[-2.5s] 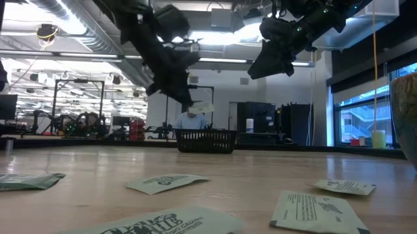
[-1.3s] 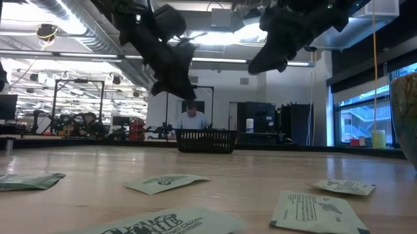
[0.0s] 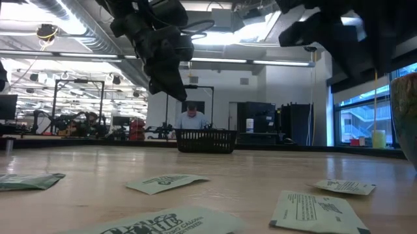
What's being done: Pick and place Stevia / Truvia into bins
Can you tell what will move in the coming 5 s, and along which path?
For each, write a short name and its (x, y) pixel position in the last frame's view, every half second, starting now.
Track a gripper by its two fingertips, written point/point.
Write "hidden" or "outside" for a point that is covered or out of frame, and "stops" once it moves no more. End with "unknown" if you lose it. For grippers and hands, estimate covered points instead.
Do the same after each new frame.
pale green sweetener packet: hidden hidden hidden hidden hidden hidden hidden hidden (314, 95) (216, 70) (206, 99)
robot's left gripper: (184, 99)/(184, 97) (184, 99)/(184, 97) (180, 102)/(180, 100) (180, 102)/(180, 100) (179, 102)/(179, 101) (179, 102)/(179, 101) (179, 102)/(179, 101) (178, 103)/(178, 101) (166, 82)/(165, 81) (153, 31)/(153, 30) (137, 22)/(136, 20)
robot's right gripper: (389, 71)/(364, 79) outside/(407, 101) outside outside outside outside outside outside (313, 92)/(313, 92) (213, 66)/(213, 66) (205, 95)/(205, 95)

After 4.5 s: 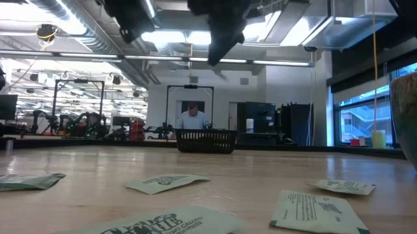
pale green sweetener packet: (216, 70) (206, 99) (211, 121) hidden hidden hidden hidden hidden hidden hidden hidden
pale green sweetener packet: hidden hidden hidden hidden hidden hidden hidden hidden hidden (28, 56) (96, 65)
robot's left gripper: (153, 31)/(153, 30) (137, 22)/(136, 20) (136, 28)/(135, 27) (130, 28)/(129, 26) (48, 39)/(39, 33) outside outside outside outside outside (137, 74)/(137, 74)
robot's right gripper: (213, 66)/(213, 66) (205, 95)/(205, 95) (211, 117)/(211, 117) (208, 118)/(211, 117) (191, 98)/(194, 98) (184, 94)/(188, 95) (182, 92)/(186, 94) (183, 93)/(187, 94) (184, 93)/(187, 94) (193, 69)/(195, 71) (215, 58)/(215, 63)

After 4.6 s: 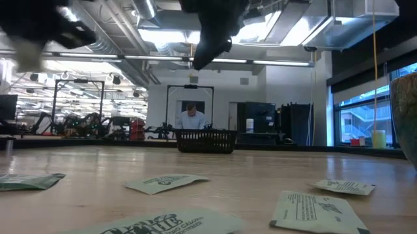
pale green sweetener packet: (28, 56) (113, 67) (186, 83) (204, 116) hidden hidden hidden hidden hidden hidden hidden
pale green sweetener packet: (343, 187) (343, 187) (343, 187) (343, 187) (343, 187) (350, 185) (357, 184) (364, 182) (278, 83) (230, 74) (216, 110)
robot's left gripper: (31, 67)/(31, 67) (151, 73)/(151, 73) (186, 85)/(186, 85) (199, 121)/(199, 121) (195, 125)/(197, 125) (198, 101)/(200, 100) (202, 96)/(203, 94) (200, 97)/(201, 95) (190, 77)/(191, 76) (149, 39)/(148, 36) (88, 38)/(86, 33)
robot's right gripper: (196, 66)/(197, 69) (217, 57)/(218, 62) (241, 49)/(243, 57) (275, 60)/(275, 70) (298, 86)/(296, 95) (345, 145)/(335, 147) (364, 206)/(353, 203) (366, 191)/(366, 191) (290, 90)/(290, 90) (239, 79)/(239, 79) (222, 107)/(222, 107)

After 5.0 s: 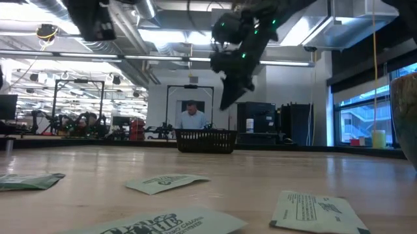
pale green sweetener packet: (216, 110) (210, 117) (205, 122) (205, 123) hidden hidden hidden hidden hidden hidden hidden
pale green sweetener packet: hidden hidden hidden hidden hidden hidden hidden hidden hidden (87, 76) (169, 90)
robot's left gripper: (88, 38)/(86, 33) (48, 36)/(45, 33) outside outside outside outside outside outside outside (100, 71)/(100, 71) (166, 86)/(166, 86)
robot's right gripper: (222, 107)/(222, 107) (213, 122)/(213, 122) (209, 120)/(209, 120) (209, 120)/(210, 120) (209, 120)/(211, 121) (211, 122)/(214, 122) (212, 122)/(215, 122) (212, 119)/(215, 120) (216, 86)/(217, 89) (227, 69)/(224, 73) (231, 60)/(229, 66)

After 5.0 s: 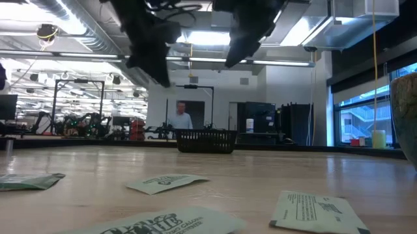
pale green sweetener packet: (169, 90) (183, 112) (194, 129) hidden hidden hidden hidden hidden hidden hidden hidden
pale green sweetener packet: (317, 213) (317, 213) (317, 213) (317, 213) (317, 213) (319, 212) (324, 202) (322, 191) (324, 192) (330, 172) (300, 94)
robot's left gripper: (166, 86)/(166, 86) (188, 107)/(188, 107) (191, 128)/(191, 128) (190, 128)/(190, 128) (189, 128)/(192, 128) (191, 128)/(193, 127) (191, 128)/(193, 127) (191, 124)/(194, 123) (196, 94)/(198, 92) (198, 90)/(200, 88) (190, 95)/(191, 93)
robot's right gripper: (231, 60)/(229, 66) (249, 34)/(247, 45) (276, 51)/(274, 63) (279, 95)/(275, 105) (317, 154)/(303, 158) (344, 232)/(325, 222) outside/(343, 231) (341, 229)/(341, 228) (333, 206)/(333, 206) (330, 156)/(330, 156) (296, 94)/(296, 94)

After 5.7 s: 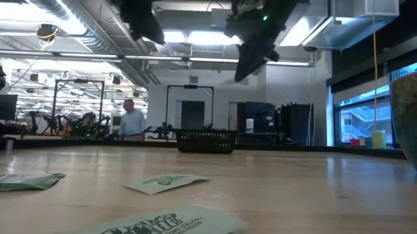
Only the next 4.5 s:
pale green sweetener packet: (231, 83) (210, 108) (214, 127) hidden hidden hidden hidden hidden hidden hidden
green and white sweetener packet: (25, 182) (25, 182) (25, 182) (25, 182) (25, 182) (25, 182) (15, 183) (43, 166) (130, 122) (197, 101)
robot's left gripper: (165, 44)/(165, 40) (142, 32)/(139, 27) (130, 46)/(124, 42) (120, 89)/(112, 88) (75, 125)/(58, 123) (69, 164)/(35, 166) (41, 184)/(26, 185) (64, 137)/(63, 137) (166, 82)/(166, 82) (194, 100)/(194, 100)
robot's right gripper: (238, 81)/(238, 81) (221, 105)/(221, 105) (221, 123)/(221, 123) (218, 121)/(219, 121) (218, 121)/(219, 121) (219, 121)/(220, 121) (219, 121)/(220, 121) (222, 101)/(223, 101) (246, 66)/(247, 67) (247, 55)/(247, 57)

